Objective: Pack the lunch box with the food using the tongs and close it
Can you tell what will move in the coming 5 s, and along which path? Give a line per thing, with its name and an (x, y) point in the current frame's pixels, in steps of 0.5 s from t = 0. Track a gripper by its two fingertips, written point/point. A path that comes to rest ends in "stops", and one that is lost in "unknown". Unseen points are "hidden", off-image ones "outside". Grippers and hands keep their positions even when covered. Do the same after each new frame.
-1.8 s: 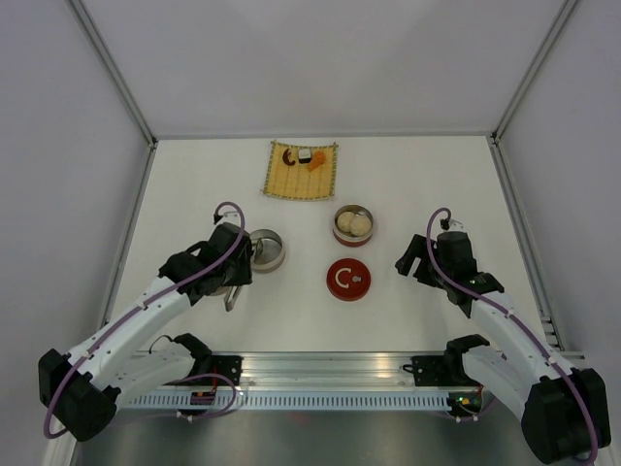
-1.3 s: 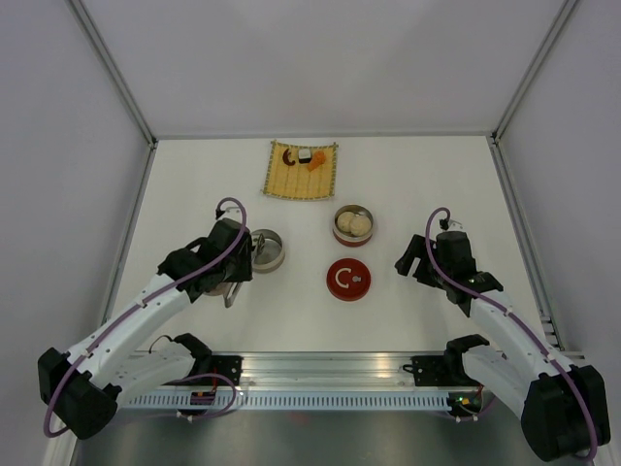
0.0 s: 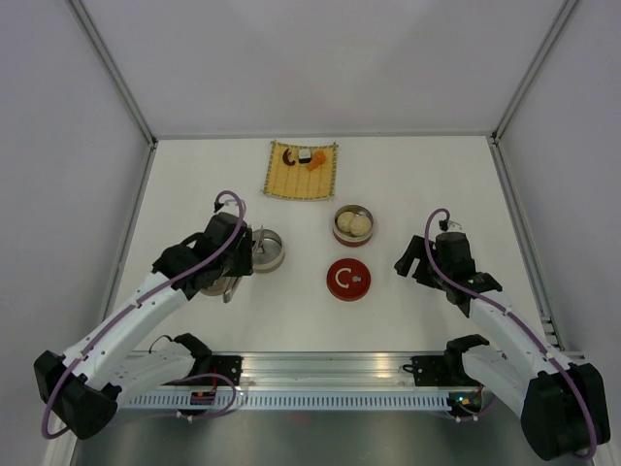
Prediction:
metal tongs: (242, 264) (246, 253) (275, 204) (298, 163) (300, 158) (302, 160) (302, 159) (303, 163) (303, 166) (301, 162) (297, 161)
robot's left gripper: (237, 262)/(251, 262) (241, 253)/(256, 254) (275, 206)/(288, 208) (291, 169)/(304, 170) (293, 165)/(306, 165) (294, 168)/(308, 168) (292, 168)/(306, 169) (293, 171)/(308, 172) (294, 172)/(310, 173) (297, 170)/(309, 170) (297, 169)/(306, 169)
robot's right gripper: (396, 265)/(422, 274) (395, 265)/(421, 275) (396, 266)/(422, 275) (392, 262)/(418, 271) (389, 250)/(415, 258) stops

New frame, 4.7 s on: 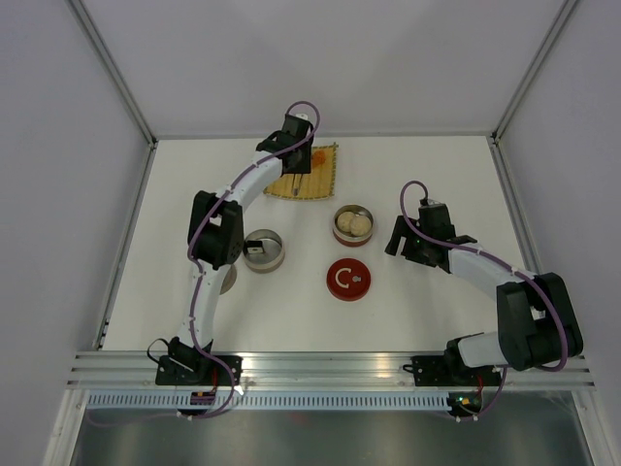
metal tongs: (300, 161) (294, 161) (268, 194) (240, 242) (236, 268) (239, 274) (240, 274) (240, 271) (240, 261) (258, 232) (287, 186)
black and white sushi piece: hidden (299, 149) (278, 176) (255, 216) (253, 241) (256, 251) (256, 252) (258, 255) stops
robot's left gripper: (297, 170)/(307, 170) (293, 167)/(302, 167) (266, 193)/(277, 193) (228, 244)/(239, 244) (234, 266)/(244, 265) (237, 272)/(247, 271) (238, 272)/(248, 271) (234, 271)/(250, 269) (234, 262)/(250, 260) (254, 232)/(270, 230) (285, 182)/(300, 182)
robot's right gripper: (387, 249)/(414, 257) (386, 249)/(412, 257) (386, 248)/(412, 256) (392, 257)/(417, 266) (397, 263)/(423, 273) (397, 267)/(422, 277) stops

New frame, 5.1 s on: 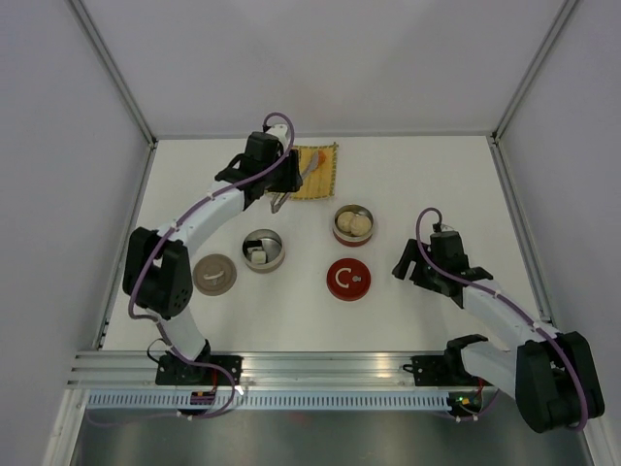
metal tongs: (290, 181) (299, 183) (301, 183) (301, 181) (293, 183) (261, 221) (241, 270) (243, 274) (246, 273) (247, 269) (245, 247)
orange fried food piece: (317, 160) (317, 160) (317, 160) (316, 161) (307, 161) (277, 192) (255, 237) (259, 242) (263, 242) (272, 249) (274, 250)
robot's left gripper: (286, 182)/(302, 182) (294, 184)/(308, 187) (297, 179)/(311, 182) (300, 185)/(308, 187) (294, 171)/(303, 172) (259, 221)/(268, 221) (237, 269)/(246, 267) (242, 273)/(251, 271) (245, 271)/(254, 269) (242, 271)/(257, 267) (238, 252)/(255, 247)
robot's right gripper: (394, 271)/(420, 280) (391, 264)/(417, 273) (391, 263)/(417, 271) (391, 261)/(417, 269) (392, 259)/(418, 267) (393, 261)/(420, 269) (396, 264)/(422, 273) (398, 267)/(424, 277) stops

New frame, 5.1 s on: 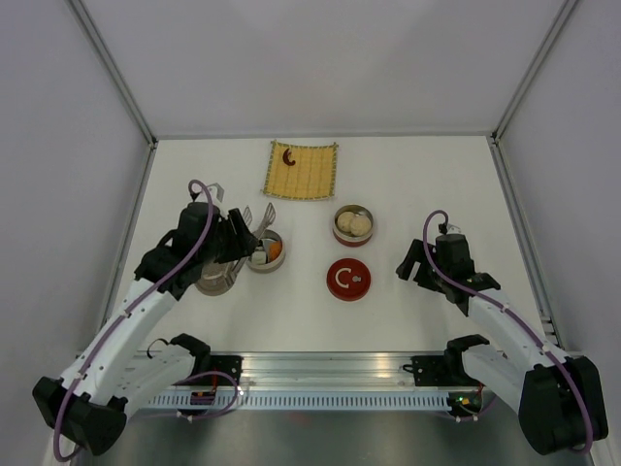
metal tongs: (244, 245) (277, 180) (280, 156) (281, 158) (282, 161) (284, 164) (282, 167) (270, 179) (236, 240) (240, 268) (240, 266)
dark red curved food piece: (288, 157) (288, 157) hidden hidden hidden (292, 158) (292, 154) (285, 159) (259, 214) (265, 247) (263, 250)
robot's left gripper: (239, 245)/(257, 241) (271, 184)/(288, 181) (275, 165)/(289, 164) (277, 174)/(288, 173) (278, 177)/(289, 176) (281, 174)/(292, 173) (284, 174)/(289, 174) (270, 176)/(275, 176) (234, 246)/(240, 246) (244, 267)/(250, 267) (238, 266)/(250, 265)
robot's right gripper: (398, 270)/(424, 279) (395, 271)/(422, 280) (391, 265)/(417, 274) (391, 263)/(416, 271) (405, 216)/(434, 222) (408, 219)/(438, 226) (410, 221)/(440, 228) (411, 223)/(441, 230) (407, 237)/(436, 244) (407, 247)/(435, 255) (408, 248)/(436, 257)

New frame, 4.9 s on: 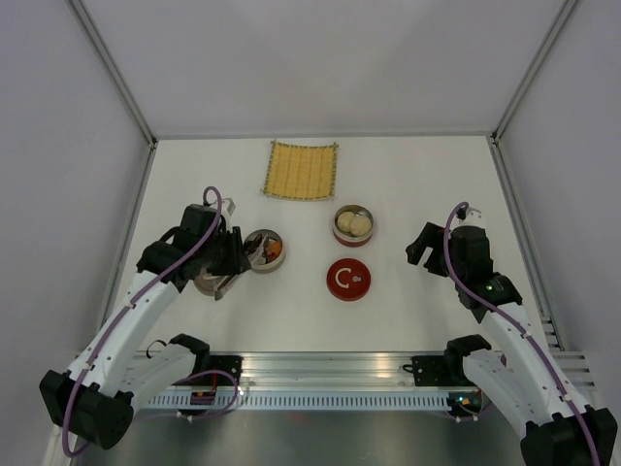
metal tongs: (240, 266) (250, 251) (282, 210) (302, 204) (305, 212) (301, 211) stops
robot's left gripper: (240, 266)/(249, 265) (238, 255)/(250, 254) (275, 210)/(280, 210) (304, 201)/(309, 201) (296, 208)/(316, 207) (282, 188)/(312, 186) (212, 236)/(241, 222) (210, 278)/(224, 250) (209, 290)/(217, 263) (207, 286)/(212, 263) (212, 277)/(213, 266)

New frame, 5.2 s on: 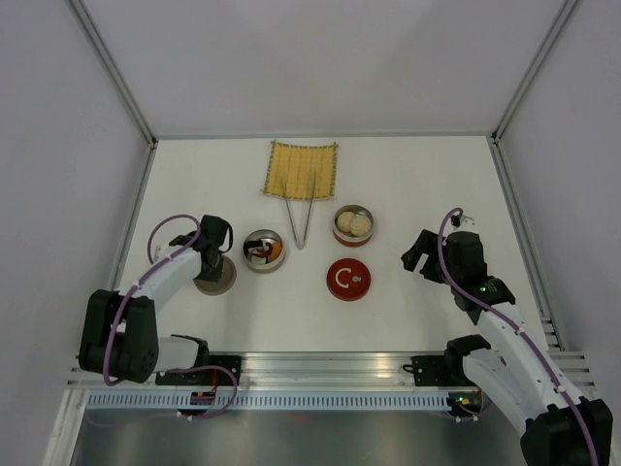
round taupe lid: (214, 275) (226, 259) (256, 237) (262, 235) (262, 247) (266, 249) (268, 249) (274, 249) (266, 259) (258, 265) (258, 265)
beige steel-lined round container: (264, 250) (264, 250) (264, 250) (264, 250) (264, 251) (266, 251) (268, 251) (274, 251) (266, 261) (258, 267) (258, 267)
robot's left gripper: (213, 274)/(213, 270) (202, 232)/(202, 232) (254, 219)/(254, 219) (261, 233)/(261, 233) (262, 242)/(262, 242) (268, 245)/(268, 245) (271, 246)/(271, 246) (278, 242)/(278, 242) (266, 254)/(272, 254) (244, 266)/(269, 265) (272, 248)/(299, 254)

